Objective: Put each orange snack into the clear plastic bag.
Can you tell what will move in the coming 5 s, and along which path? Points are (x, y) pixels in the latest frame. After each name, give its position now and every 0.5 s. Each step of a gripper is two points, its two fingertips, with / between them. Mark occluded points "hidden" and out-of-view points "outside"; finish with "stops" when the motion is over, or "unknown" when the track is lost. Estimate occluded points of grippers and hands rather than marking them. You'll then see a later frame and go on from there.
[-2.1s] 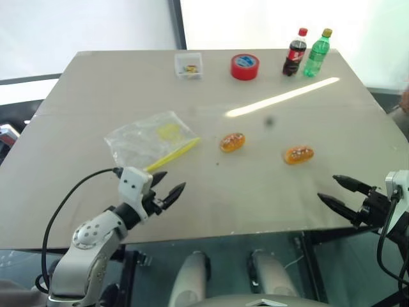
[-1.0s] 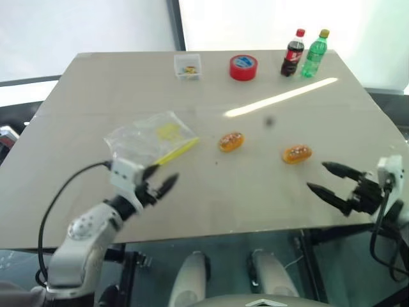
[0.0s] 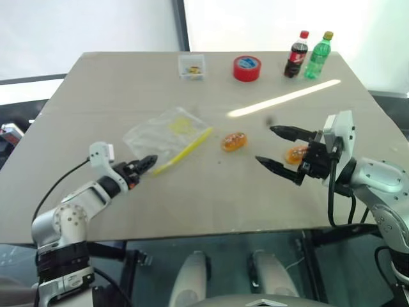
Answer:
clear plastic bag with yellow zip: (168, 139) (177, 138) (183, 138) (177, 146) (169, 156) (170, 148) (194, 115) (214, 110) stops
left gripper: (142, 161)/(157, 155) (160, 157)/(170, 154) (174, 155)/(178, 154) (174, 157)/(177, 156) (172, 164)/(175, 163) (166, 157)/(170, 156) (170, 127)/(179, 130) (194, 115)/(210, 128) (199, 109)/(214, 124) (201, 113)/(211, 123) (203, 117)/(207, 121)
right gripper: (269, 128)/(255, 157) (265, 133)/(252, 160) (260, 139)/(251, 165) (233, 146)/(230, 165) (210, 146)/(209, 154) (200, 133)/(201, 136) (217, 98)/(217, 101) (234, 103)/(233, 106) (235, 105)/(234, 108) (240, 104)/(238, 107) (245, 104)/(242, 107)

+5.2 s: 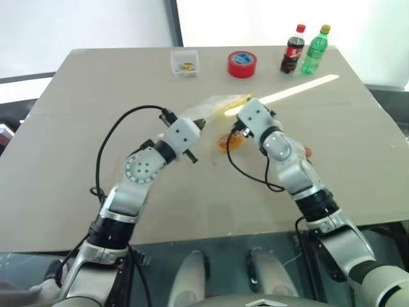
clear plastic bag with yellow zip: (212, 110) (213, 114) (214, 118) (214, 118) (209, 114) (202, 111) (200, 111) (199, 111) (204, 114) (206, 118) (211, 123)
orange bread roll: (229, 142) (229, 142) (229, 142) (229, 142) (229, 142) (229, 142) (229, 140) (232, 134) (242, 111) (236, 121) (236, 128)
left gripper: (204, 119)/(206, 121) (202, 121)/(204, 124) (208, 126)/(209, 128) (208, 125)/(209, 127) (198, 119)/(200, 120) (192, 117)/(194, 119) (190, 118)/(192, 120) (189, 118)/(191, 120) (197, 122)/(199, 124) (203, 125)/(204, 127) (209, 130)/(211, 132)
right gripper: (247, 104)/(244, 107) (239, 114)/(236, 116) (235, 118)/(230, 123) (236, 109)/(228, 128) (243, 114)/(230, 139) (244, 127)/(227, 148) (236, 131)/(223, 147) (235, 130)/(227, 139) (245, 108)/(237, 116) (240, 118)/(232, 127) (241, 121)/(231, 134)

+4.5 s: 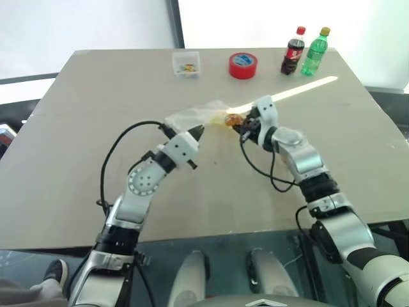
clear plastic bag with yellow zip: (206, 118) (211, 123) (217, 129) (223, 134) (225, 135) (225, 135) (225, 135) (226, 135) (219, 135) stops
orange bread roll: (236, 121) (236, 128) (235, 135) (233, 140) (232, 141) (232, 141) (232, 141) (232, 141) (216, 140) (205, 139) (207, 139)
orange bread roll: hidden hidden hidden hidden (297, 153) (297, 150) (288, 146) (261, 140) (232, 135) (224, 134) (232, 133)
left gripper: (203, 125)/(204, 127) (209, 130)/(211, 132) (216, 136)/(218, 138) (219, 139)/(221, 141) (218, 139)/(219, 141) (218, 139)/(220, 141) (219, 140)/(221, 142) (221, 139)/(223, 141) (227, 141)/(229, 143) (232, 142)/(233, 145) (232, 143)/(233, 145)
right gripper: (240, 118)/(232, 127) (241, 121)/(231, 134) (242, 123)/(231, 140) (250, 129)/(236, 149) (286, 140)/(269, 158) (304, 143)/(288, 158) (296, 143)/(286, 153) (271, 138)/(264, 146) (243, 134)/(238, 141) (235, 131)/(230, 140) (243, 128)/(235, 140)

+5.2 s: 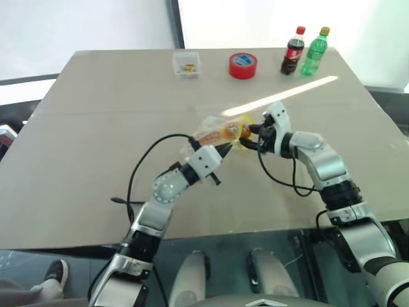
clear plastic bag with yellow zip: (218, 135) (211, 138) (212, 138) (213, 138) (213, 138) (213, 138) (216, 133) (219, 127) (243, 115) (252, 122) (251, 127)
orange bread roll: (208, 139) (202, 142) (201, 141) (201, 139) (201, 139) (201, 139) (207, 135) (216, 130) (235, 126) (247, 135) (250, 137)
orange bread roll: (237, 132) (224, 135) (223, 135) (222, 134) (222, 134) (222, 134) (226, 131) (230, 127) (256, 111) (269, 120) (271, 124)
left gripper: (231, 143)/(233, 145) (230, 143)/(231, 144) (229, 142)/(231, 144) (229, 141)/(230, 144) (229, 141)/(230, 144) (229, 141)/(230, 144) (227, 136)/(228, 139) (224, 130)/(226, 132) (228, 111)/(230, 114) (229, 114)/(231, 116) (230, 117)/(232, 119)
right gripper: (248, 127)/(239, 139) (243, 127)/(230, 151) (258, 122)/(245, 142) (248, 118)/(237, 132) (239, 122)/(238, 124) (250, 113)/(238, 125) (246, 109)/(238, 117) (240, 105)/(237, 107) (265, 88)/(263, 94) (285, 83)/(278, 100) (253, 100)/(251, 121)

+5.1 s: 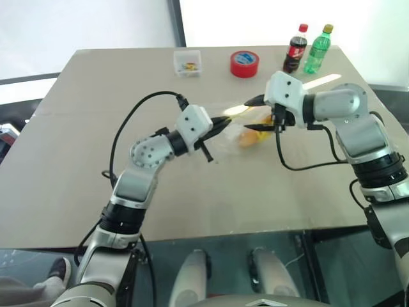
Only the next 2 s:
right gripper: (243, 104)/(243, 126) (234, 107)/(235, 126) (236, 113)/(236, 121) (243, 113)/(243, 117) (281, 102)/(281, 106)

